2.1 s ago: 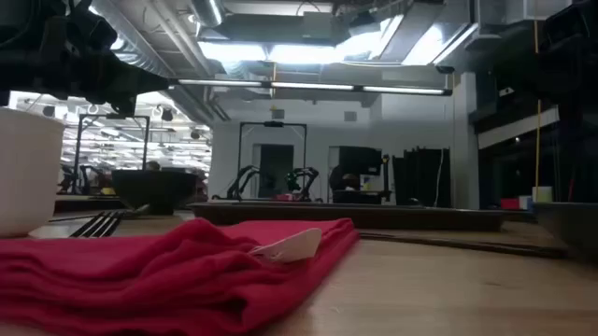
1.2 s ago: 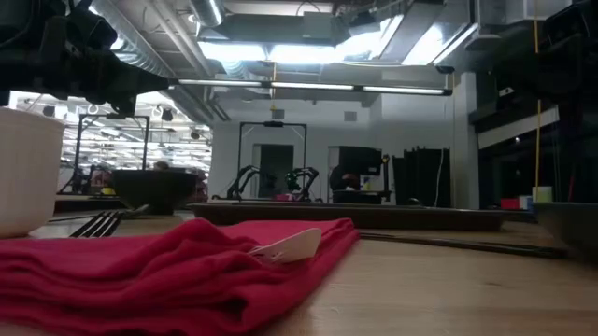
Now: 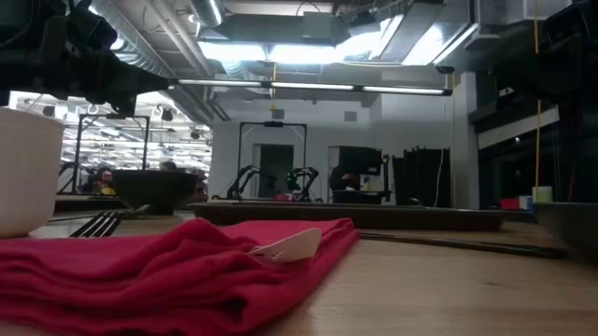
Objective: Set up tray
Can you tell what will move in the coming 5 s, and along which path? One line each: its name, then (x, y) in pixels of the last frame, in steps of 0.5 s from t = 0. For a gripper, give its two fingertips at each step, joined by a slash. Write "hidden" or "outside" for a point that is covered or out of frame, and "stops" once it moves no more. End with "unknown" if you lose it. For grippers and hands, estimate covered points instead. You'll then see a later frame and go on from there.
robot's right gripper: (500, 71)/(496, 73) (500, 71)/(496, 73) (500, 71)/(496, 73) (500, 71)/(496, 73) (500, 71)/(496, 73) (500, 71)/(496, 73) (500, 71)/(496, 73) (492, 75)/(488, 77) (483, 81)/(483, 81) (467, 87)/(466, 87) (470, 85)/(469, 85)

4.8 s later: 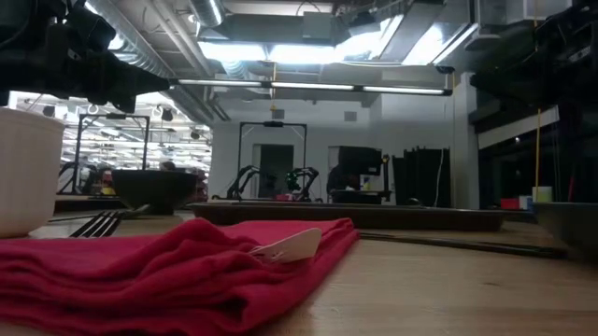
robot's left gripper: (169, 86)/(168, 86) (168, 88)/(168, 88) (171, 74)/(171, 74) (181, 81)/(180, 81) (184, 77)/(184, 76) (184, 73)/(184, 73) (185, 74)/(184, 74) (184, 78)/(184, 78) (192, 60)/(192, 60) (175, 60)/(175, 60) (122, 28)/(122, 27)
robot's right gripper: (473, 84)/(472, 84) (469, 86)/(468, 86) (466, 76)/(466, 76) (451, 59)/(451, 59) (430, 73)/(429, 74) (416, 77)/(415, 79) (394, 68)/(393, 71) (364, 63)/(363, 65) stops

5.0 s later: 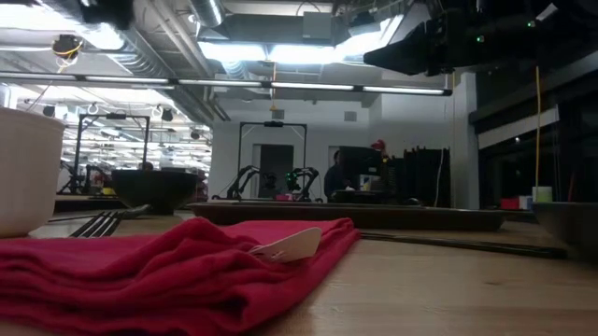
robot's left gripper: (122, 28)/(122, 27) outside outside outside outside outside outside outside outside outside outside
robot's right gripper: (364, 61)/(363, 62) (363, 57)/(363, 58) (363, 45)/(362, 47) stops

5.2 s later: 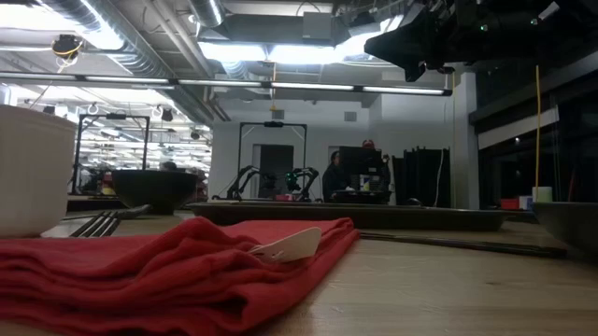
white mug: (28, 171) (29, 171) (65, 109) (128, 73) (233, 75) (272, 111) (279, 121) (277, 118) (275, 115) (278, 133) (271, 158)
robot's left gripper: outside outside outside (79, 49)/(81, 47) (199, 60)/(200, 59) (232, 115)/(233, 115) (257, 116)/(258, 115) (247, 122)/(248, 122) (246, 112)/(246, 112) (250, 127)/(251, 126) (245, 151)/(246, 150)
robot's right gripper: (365, 48)/(364, 51) (365, 48)/(364, 51) (365, 47)/(364, 50) (365, 47)/(364, 51) (371, 45)/(369, 49) (375, 39)/(372, 43) (371, 46)/(369, 49) (375, 69)/(372, 71) (364, 75)/(365, 76) stops

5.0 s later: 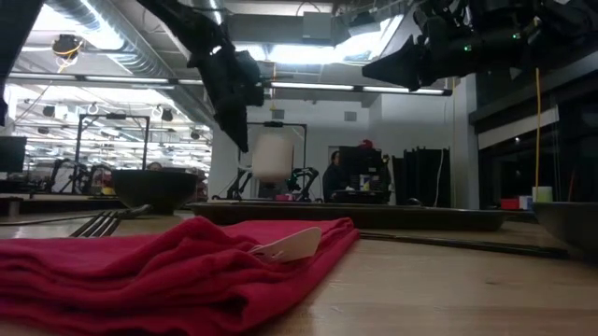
white mug: (271, 158) (271, 169) (270, 180) (270, 187) stops
robot's left gripper: (245, 151)/(246, 150) (249, 169)/(249, 169) (250, 171)/(250, 170) (249, 176)/(249, 176) (249, 177)/(249, 177) (248, 183)/(248, 184) (246, 183)/(246, 184) (246, 183)/(246, 184) (249, 159)/(249, 160) (255, 131)/(255, 132) (253, 135)/(253, 135)
robot's right gripper: (361, 73)/(361, 75) (362, 77)/(362, 79) (363, 84)/(363, 85) (363, 84)/(363, 85) (363, 84)/(363, 85) (363, 84)/(363, 85) (363, 84)/(363, 85) (363, 84)/(363, 85) (363, 84)/(363, 86) (363, 85)/(363, 87) (368, 99)/(367, 100)

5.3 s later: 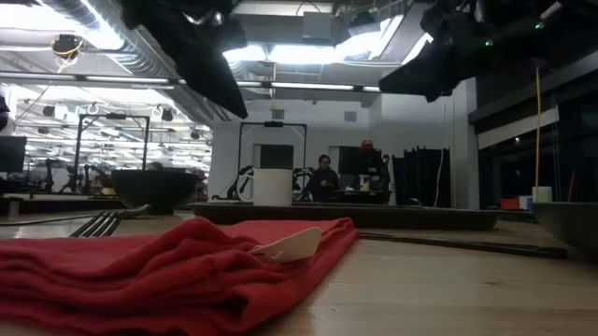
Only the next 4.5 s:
robot's left gripper: (245, 116)/(245, 116) (222, 91)/(222, 91) stops
robot's right gripper: (379, 87)/(379, 89) (413, 90)/(413, 93) (525, 120)/(525, 123) outside outside outside outside outside outside outside

